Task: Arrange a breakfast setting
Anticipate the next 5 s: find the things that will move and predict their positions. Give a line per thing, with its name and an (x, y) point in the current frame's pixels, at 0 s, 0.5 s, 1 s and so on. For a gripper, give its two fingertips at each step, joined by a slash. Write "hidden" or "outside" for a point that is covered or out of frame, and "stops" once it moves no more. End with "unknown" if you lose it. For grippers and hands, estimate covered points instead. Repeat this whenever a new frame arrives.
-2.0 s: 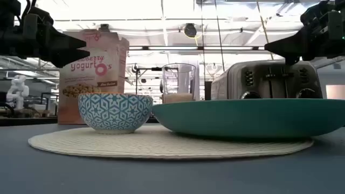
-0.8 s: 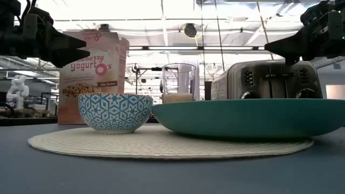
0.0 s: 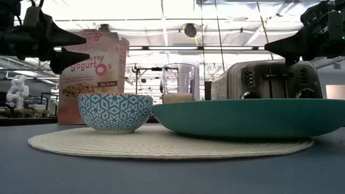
robot's left gripper: (90, 58)/(86, 42) (82, 23)/(78, 5) outside outside (74, 1)/outside (78, 13)/(84, 12) (83, 33)/(88, 33) (80, 45)/(84, 45) (80, 57)/(84, 57) (79, 61)/(82, 61) (79, 61)/(80, 61)

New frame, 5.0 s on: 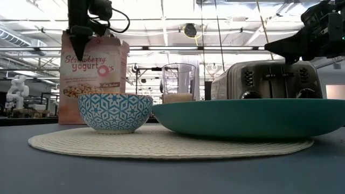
pink strawberry yogurt cereal box: (94, 79) (94, 79) (95, 78) (99, 73) (109, 51) (120, 19) (127, 9) (130, 4) (139, 1) (158, 0) (183, 0)
robot's left gripper: (79, 61)/(80, 61) (80, 61)/(80, 61) (80, 61)/(80, 61) (86, 54)/(86, 54) (94, 34)/(94, 34) (102, 6)/(102, 6) outside outside outside outside outside
robot's right gripper: (265, 47)/(265, 47) (265, 47)/(265, 47) (265, 47)/(265, 47) (265, 47)/(265, 47) (265, 47)/(265, 47) (265, 47)/(265, 47) (266, 43)/(264, 49) (266, 39)/(261, 56) (268, 22)/(262, 39) (263, 23)/(257, 37) (261, 16)/(255, 29)

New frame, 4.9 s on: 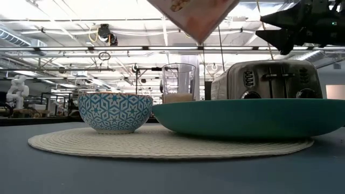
pink strawberry yogurt cereal box: (180, 0) (195, 0) (201, 0) (207, 0) (218, 0) (225, 0) (227, 0) (227, 0) (227, 0) (226, 0) (224, 0)
robot's right gripper: (260, 19)/(255, 32) (263, 7)/(256, 22) outside/(256, 14) outside/(255, 12) outside/(254, 12) outside/(254, 11) outside/(255, 9) stops

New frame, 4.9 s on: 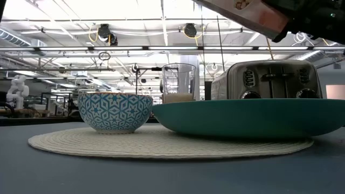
pink strawberry yogurt cereal box: (224, 0) (224, 0) (227, 0) (229, 0) (223, 1) (215, 5) (212, 14) (210, 24) (210, 28) (208, 29) (205, 24)
robot's left gripper: outside outside outside (104, 29)/(105, 18) (105, 32)/(105, 21) stops
robot's right gripper: outside/(256, 8) outside/(256, 8) outside/(256, 7) outside/(257, 7) outside/(258, 14) (260, 7)/(248, 21) (260, 22)/(248, 34) (260, 33)/(249, 44) (260, 39)/(248, 50) (256, 25)/(244, 37) (256, 32)/(245, 43)

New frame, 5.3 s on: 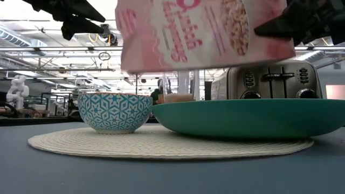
pink strawberry yogurt cereal box: (203, 26) (203, 35) (201, 28) (199, 34) (196, 32) (196, 36) (196, 30) (195, 31) (194, 30) (194, 24) (193, 29)
robot's right gripper: (253, 32)/(242, 43) (252, 35)/(242, 46) (251, 30)/(240, 41) (251, 30)/(240, 41) (248, 30)/(237, 40) (249, 34)/(238, 44) (248, 31)/(237, 41) (247, 28)/(236, 38) (246, 21)/(235, 31) (248, 25)/(237, 35) (247, 25)/(236, 35)

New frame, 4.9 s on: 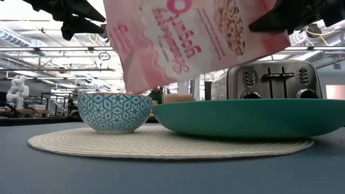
pink strawberry yogurt cereal box: (194, 30) (192, 25) (191, 20) hidden hidden hidden hidden hidden hidden hidden hidden
robot's left gripper: (105, 32)/(105, 21) (105, 32)/(105, 21) (98, 12)/(97, 0) (93, 13)/(91, 2) (93, 14)/(91, 3) (99, 14)/(98, 3) (110, 8)/outside (110, 6)/outside (110, 10)/outside (117, 11)/outside outside
robot's right gripper: (248, 27)/(237, 37) (246, 23)/(236, 33) (243, 24)/(234, 33) (239, 12)/(231, 23) outside/(232, 8) outside outside outside outside outside outside

